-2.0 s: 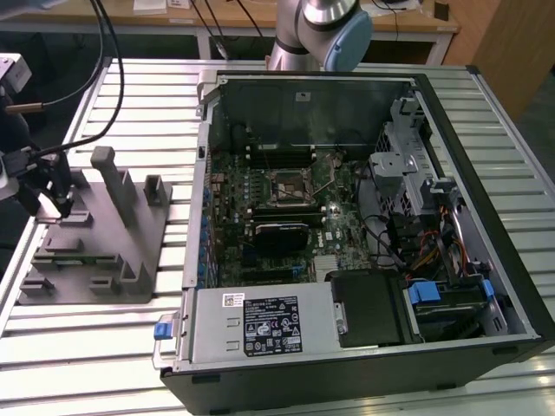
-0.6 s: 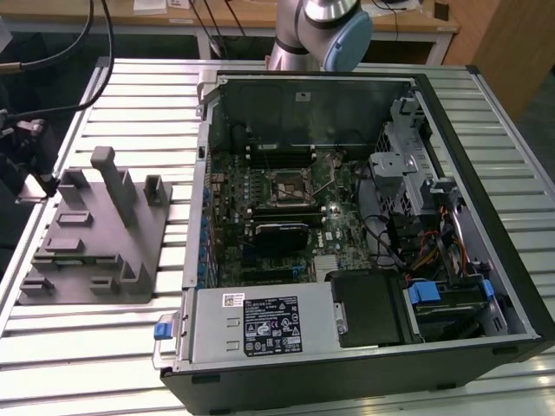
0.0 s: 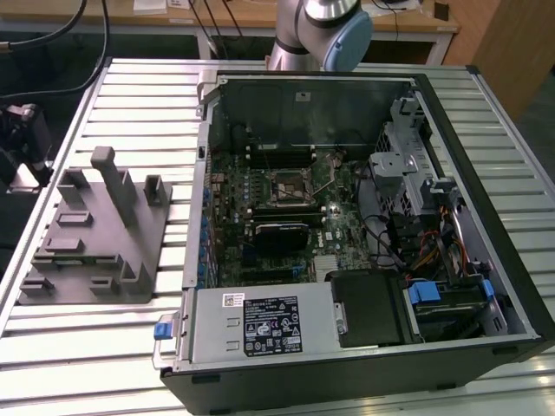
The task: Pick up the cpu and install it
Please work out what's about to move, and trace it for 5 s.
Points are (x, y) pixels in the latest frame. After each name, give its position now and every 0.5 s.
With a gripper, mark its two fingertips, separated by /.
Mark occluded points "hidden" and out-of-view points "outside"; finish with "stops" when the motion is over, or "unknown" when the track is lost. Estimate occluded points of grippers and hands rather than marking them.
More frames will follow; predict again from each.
square silver CPU: (25, 180) (23, 177) (20, 175) (16, 168) (11, 160) (7, 150) (3, 139) (0, 133) hidden (0, 129) (5, 127)
black two-finger gripper: (9, 185)/(44, 184) (5, 182)/(41, 181) (3, 179)/(39, 178) (1, 173)/(35, 172) (0, 164)/(30, 164) (0, 153)/(23, 152) (0, 142)/(16, 141) (0, 134)/(11, 133) (0, 132)/(10, 132) (0, 132)/(13, 131) (0, 130)/(23, 130)

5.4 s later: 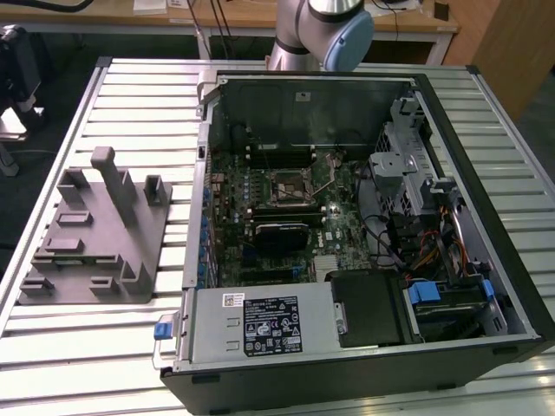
square silver CPU: (10, 126) (26, 125) (44, 124) (62, 123) (80, 123) (97, 122) (114, 121) (131, 120) (147, 120) (163, 119) (179, 118)
black two-finger gripper: (0, 129)/(32, 128) (8, 128)/(48, 128) (27, 128)/(66, 129) (45, 127)/(83, 129) (63, 127)/(100, 129) (79, 126)/(117, 129) (96, 126)/(134, 128) (113, 125)/(150, 128) (129, 125)/(166, 127) (145, 124)/(182, 126) (161, 124)/(198, 125)

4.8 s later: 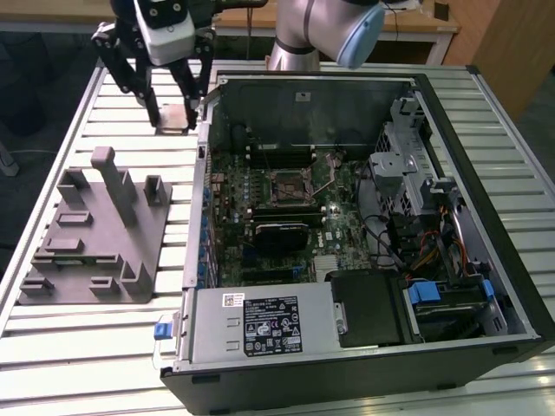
square silver CPU: (173, 119) (188, 118) (204, 117) (220, 117) (236, 116) (251, 115) (267, 115) (278, 114) (284, 114) (290, 114) (297, 114)
black two-finger gripper: (155, 124)/(192, 126) (171, 123)/(207, 125) (186, 122)/(223, 124) (202, 122)/(238, 124) (218, 121)/(254, 123) (233, 121)/(269, 123) (249, 121)/(284, 122) (261, 121)/(296, 122) (267, 121)/(302, 122) (274, 121)/(308, 122) (280, 121)/(314, 122)

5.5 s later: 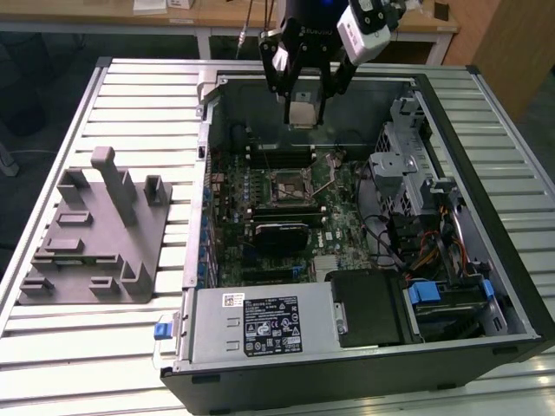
square silver CPU: (303, 114) (303, 119) (304, 124) (304, 128) (305, 132) (306, 134) (305, 136) (304, 138) (303, 141) (303, 145) (302, 149)
black two-finger gripper: (286, 121)/(320, 122) (287, 126)/(320, 127) (288, 131)/(321, 131) (288, 135)/(321, 136) (290, 139)/(321, 140) (290, 141)/(321, 142) (290, 143)/(321, 143) (289, 145)/(320, 146) (288, 148)/(319, 149) (288, 151)/(318, 152) (287, 155)/(317, 156)

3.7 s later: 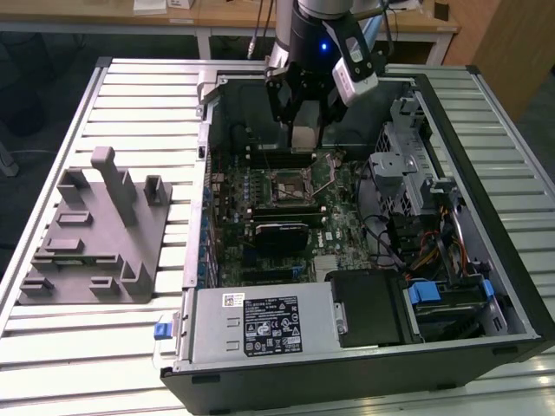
square silver CPU: (304, 139) (303, 142) (302, 146) (302, 150) (301, 153) (301, 155) (301, 156) stops
black two-finger gripper: (289, 146)/(319, 146) (288, 149)/(318, 150) (288, 153)/(317, 154) (287, 156)/(317, 157) (286, 159)/(316, 160) (286, 161)/(315, 162) (286, 162)/(315, 163) (286, 162)/(315, 163) (286, 163)/(315, 164) stops

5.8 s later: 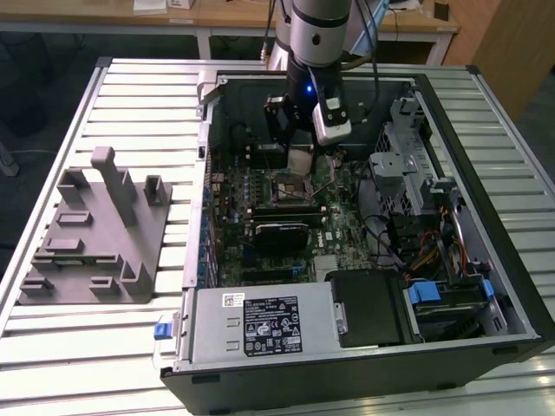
black two-finger gripper: (286, 166)/(313, 171) (286, 166)/(313, 173) (286, 166)/(311, 175) (287, 166)/(311, 177) (287, 166)/(310, 179) (287, 166)/(310, 180) (288, 166)/(309, 182) (288, 167)/(307, 184) (289, 167)/(306, 185) stops

